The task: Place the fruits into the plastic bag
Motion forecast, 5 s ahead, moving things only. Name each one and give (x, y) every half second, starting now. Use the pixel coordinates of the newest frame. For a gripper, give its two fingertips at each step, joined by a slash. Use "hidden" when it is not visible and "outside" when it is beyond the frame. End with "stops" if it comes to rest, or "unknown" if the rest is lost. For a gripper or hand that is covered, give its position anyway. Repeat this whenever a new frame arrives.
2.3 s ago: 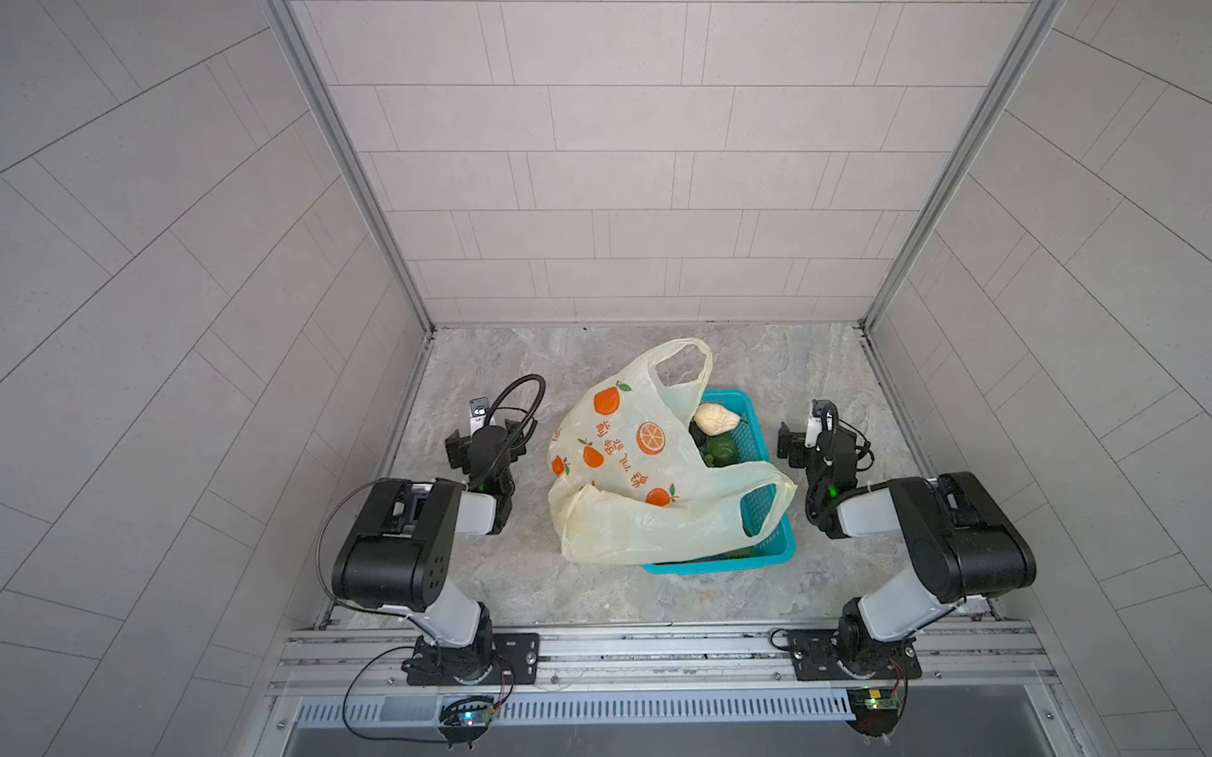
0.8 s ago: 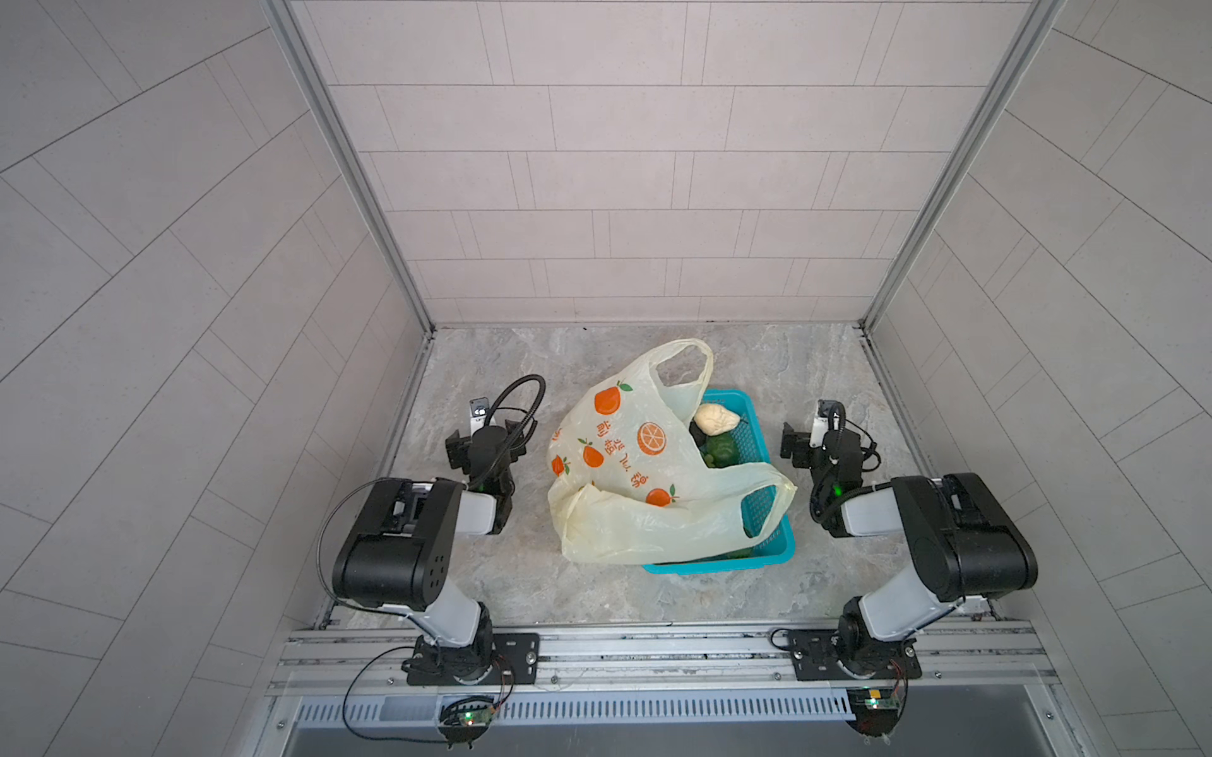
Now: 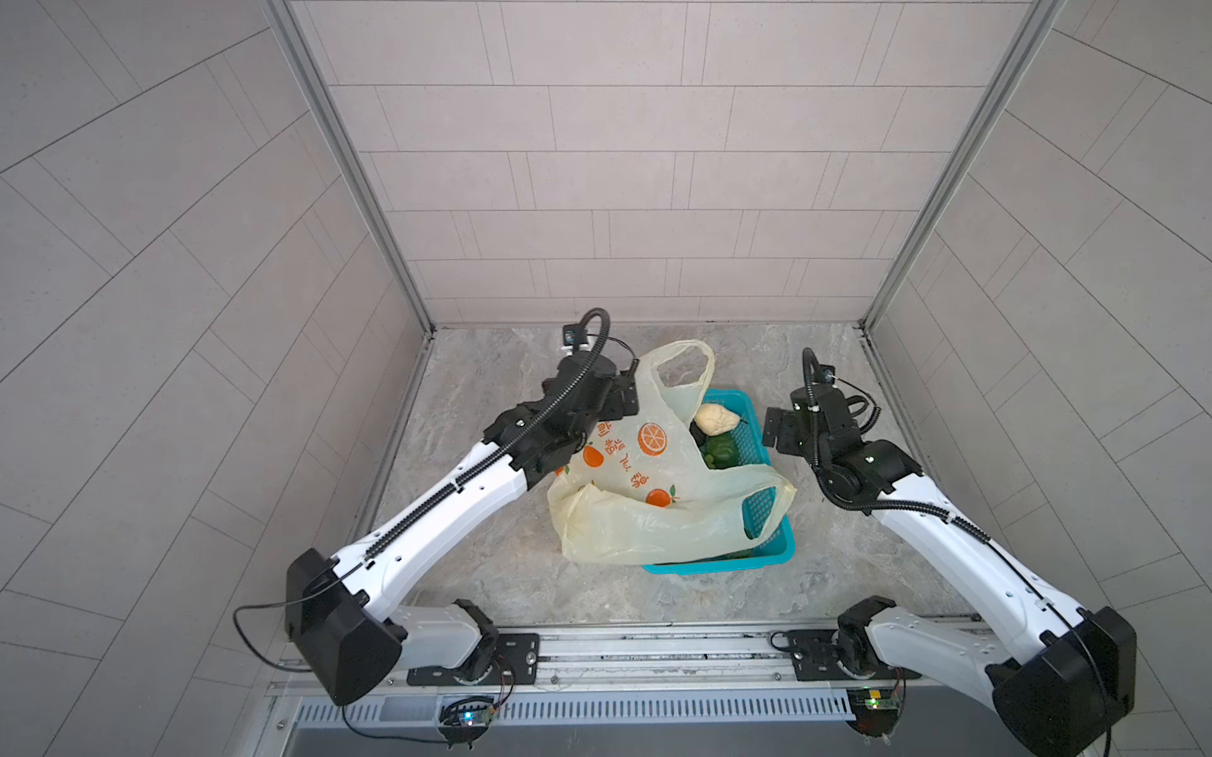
plastic bag with orange print: (648, 469) (648, 469) (648, 470) (650, 471) (648, 473) (648, 473) (648, 472) (647, 473) (636, 466) (624, 454) (612, 454)
left gripper: (583, 399)/(633, 394) (654, 420)/(689, 415) (683, 433)/(709, 429) (684, 439)/(705, 435) (646, 430)/(670, 428) (644, 432)/(668, 430) (668, 433)/(682, 433) (678, 436)/(685, 436) (647, 425)/(654, 427) (617, 412)/(621, 416) (607, 411)/(609, 416)
right gripper: (767, 431)/(788, 416) (767, 450)/(776, 430) (767, 462)/(769, 438) (766, 467)/(765, 442) (720, 469)/(716, 450) (686, 469)/(695, 440) (677, 465)/(687, 447) (670, 457)/(678, 449) (686, 437)/(690, 432) (706, 437)/(709, 428) (704, 471)/(716, 455)

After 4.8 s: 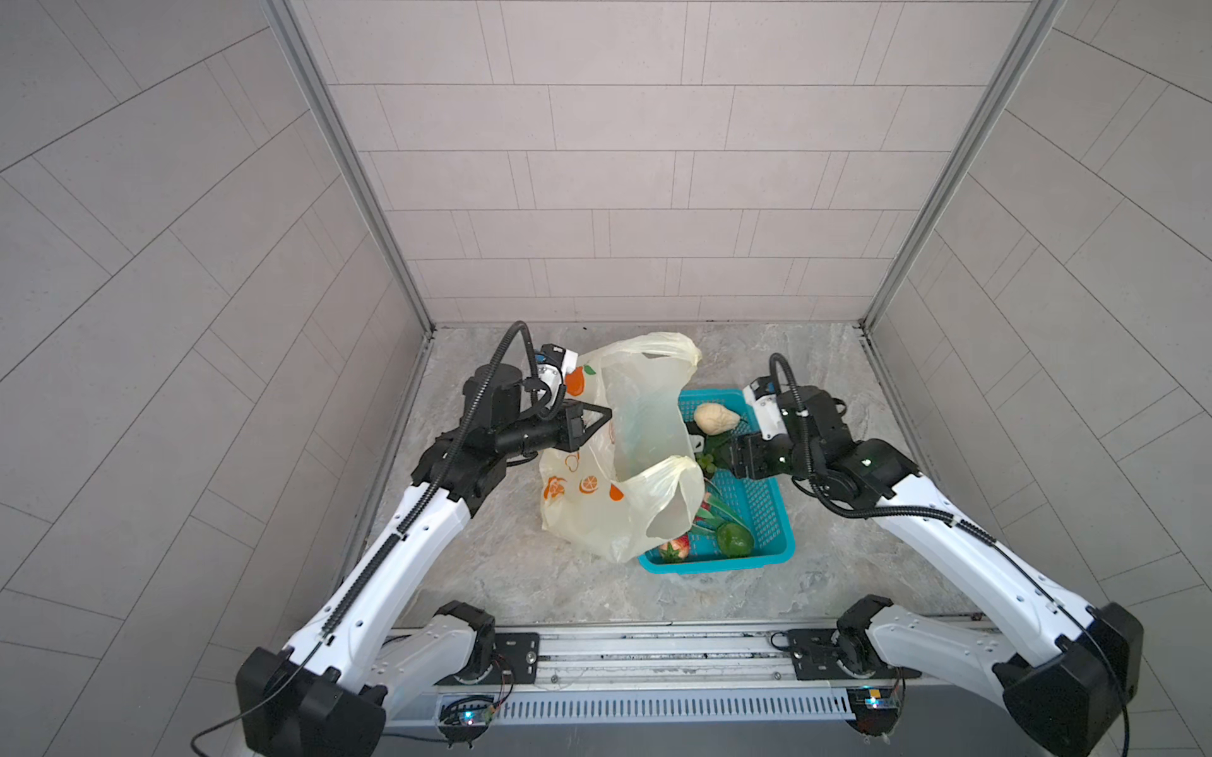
plastic bag with orange print: (621, 449) (595, 464) (597, 456) (598, 451) (595, 452) stops
pink dragon fruit: (684, 498) (684, 498) (686, 497) (689, 497) (695, 499) (715, 497) (695, 496) stops
left gripper: (610, 411)/(612, 416) (600, 411)/(602, 416) (595, 400)/(596, 405) (590, 392)/(590, 397) stops
right gripper: (708, 454)/(712, 441) (695, 503)/(725, 484) (709, 529)/(736, 511) (723, 542)/(748, 526) (738, 524)/(761, 511) (759, 524)/(782, 511) (740, 534)/(768, 522) stops

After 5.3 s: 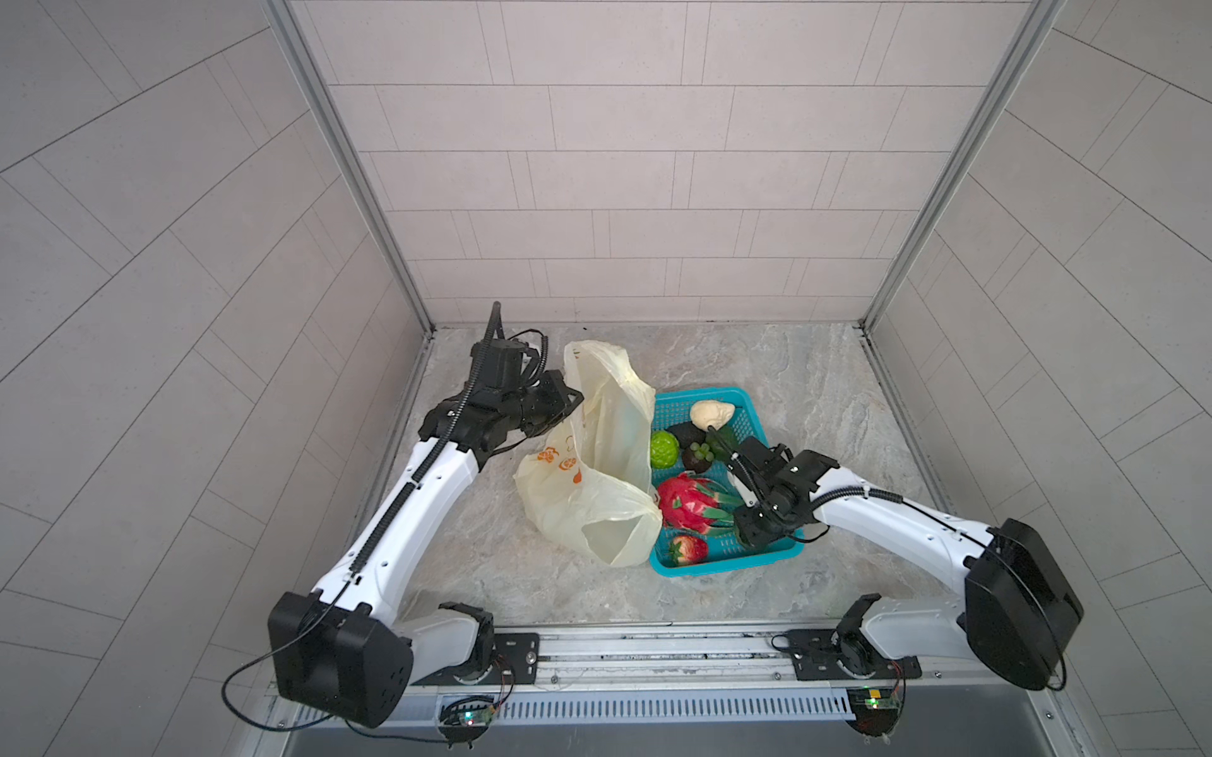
smooth round green fruit: (756, 536) (723, 474) (626, 458) (598, 453) (604, 466) hidden hidden hidden hidden hidden hidden
left gripper: (583, 394)/(583, 399) (583, 394)/(583, 399) (583, 392)/(583, 398) (582, 407)/(582, 413) (584, 422)/(584, 428) (598, 425)/(598, 431) (605, 429)/(605, 435) stops
right gripper: (742, 543)/(771, 530) (714, 489)/(734, 461) (622, 475)/(639, 445) (594, 469)/(608, 439) (600, 479)/(611, 453) (606, 482)/(617, 454) (664, 449)/(667, 426) (702, 428)/(701, 405) (706, 427)/(697, 400) (713, 426)/(699, 398) (718, 430)/(707, 403)

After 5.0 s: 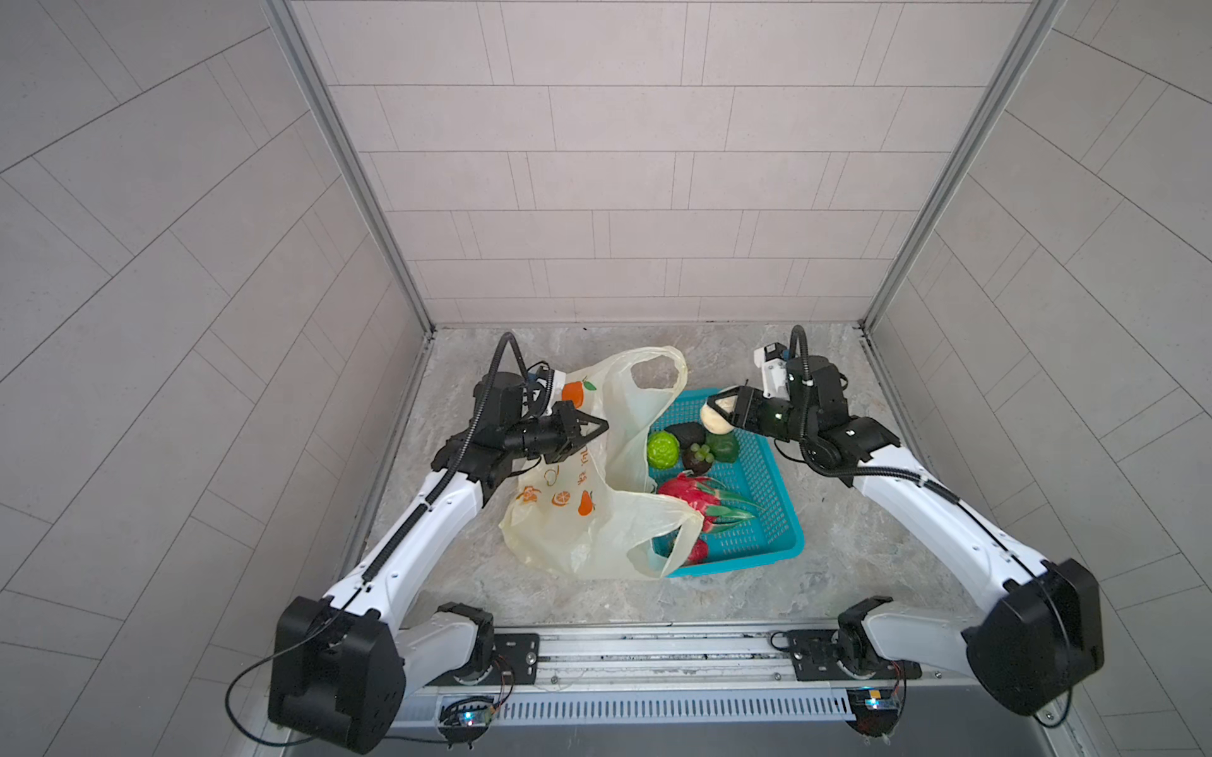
cream pear: (718, 414) (681, 471) (620, 477) hidden hidden hidden hidden hidden hidden hidden hidden
dark green avocado: (722, 445) hidden hidden hidden hidden (722, 445) (722, 445) (722, 447) (718, 445) (692, 465) (661, 483)
right gripper: (722, 426)/(708, 399) (663, 483)/(685, 460) (603, 492)/(625, 465) (595, 499)/(611, 474) (646, 481)/(653, 452) (693, 461)/(695, 433) (722, 451)/(709, 424) (729, 456)/(706, 436) (724, 454)/(705, 435) (687, 472)/(690, 453) (647, 489)/(669, 469)

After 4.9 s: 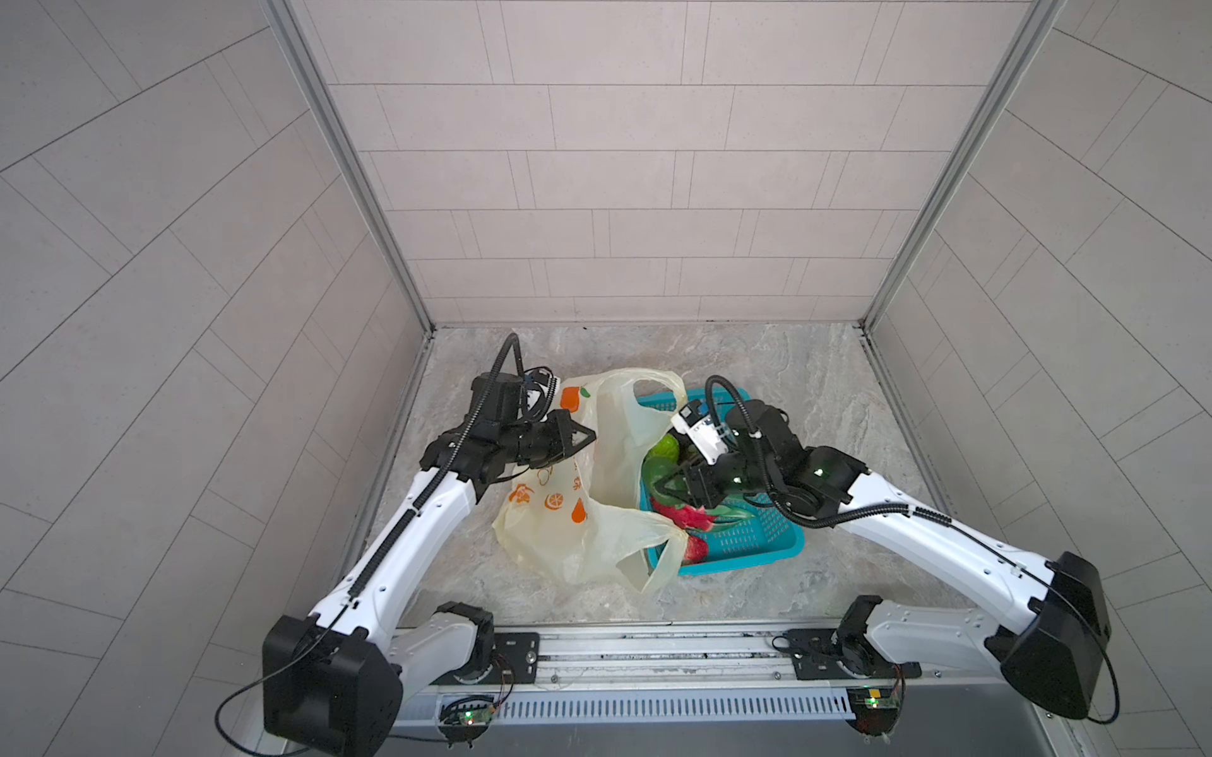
dark green avocado: (669, 484) (610, 477) (599, 486) (589, 487) stops
dark purple mangosteen: hidden hidden hidden hidden (693, 458) (693, 458) (694, 458) (697, 458) (697, 463) (663, 474) (608, 486)
left gripper: (595, 433)/(595, 439) (581, 441)/(581, 447) (581, 441)/(581, 447) (583, 440)/(583, 445) (584, 438)/(584, 444) (585, 437)/(585, 443) (585, 437)/(585, 443) (585, 437)/(585, 443) (585, 437)/(585, 443) (579, 437)/(579, 443) (566, 439)/(566, 444)
right gripper: (653, 488)/(676, 469) (604, 490)/(621, 466) (591, 501)/(601, 472) (612, 487)/(618, 469) (673, 470)/(670, 452) (696, 467)/(688, 442) (691, 470)/(682, 445) (694, 471)/(683, 447) (692, 476)/(686, 453) (657, 486)/(659, 464) (603, 498)/(608, 475)

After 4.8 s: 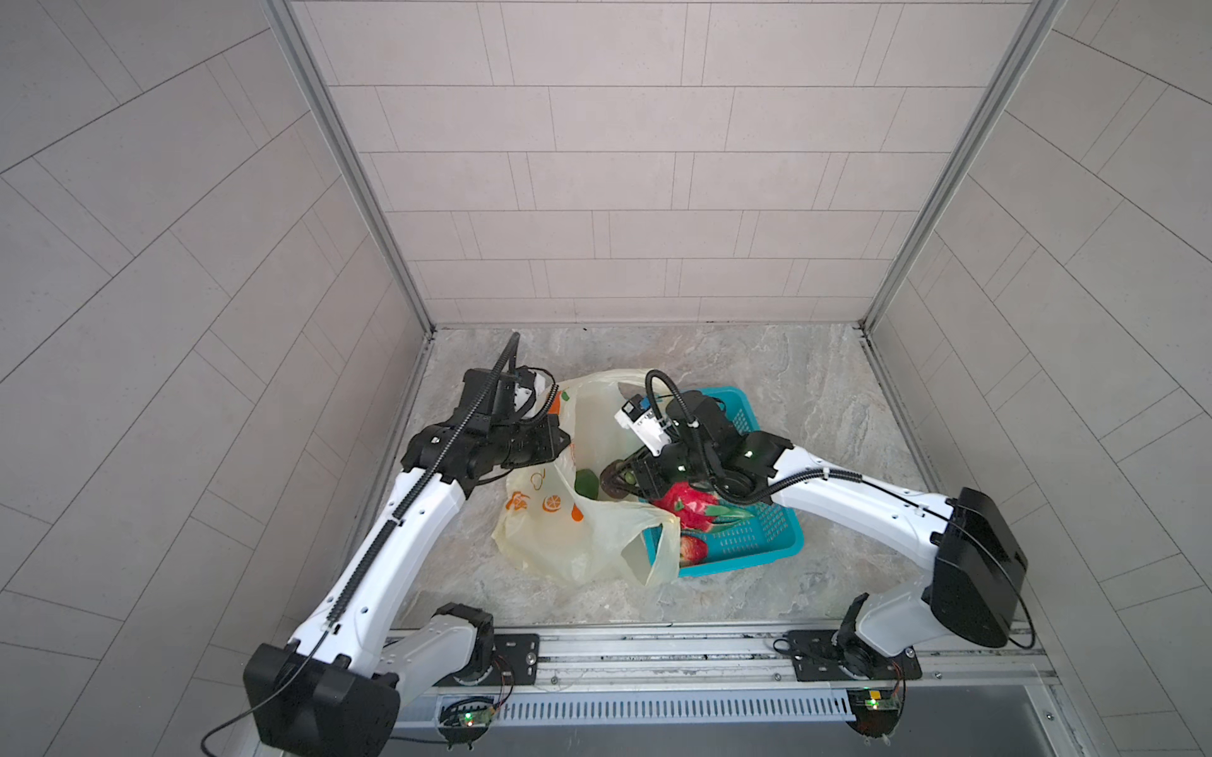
dark purple mangosteen: (615, 479) (597, 498) (600, 502) hidden hidden hidden hidden hidden hidden hidden hidden
bumpy lime-green fruit: hidden hidden hidden (659, 452) (659, 452) (659, 452) (658, 452) (661, 449) (679, 428) (661, 428) (608, 460)
right gripper: (612, 490)/(617, 467) (589, 509)/(595, 486) (601, 507)/(601, 485) (627, 488)/(631, 475) (703, 467)/(691, 441) (665, 456)/(657, 437) (661, 458)/(649, 441) (667, 457)/(651, 439) (672, 438)/(678, 421) (645, 440)/(673, 422) (595, 473)/(619, 452)

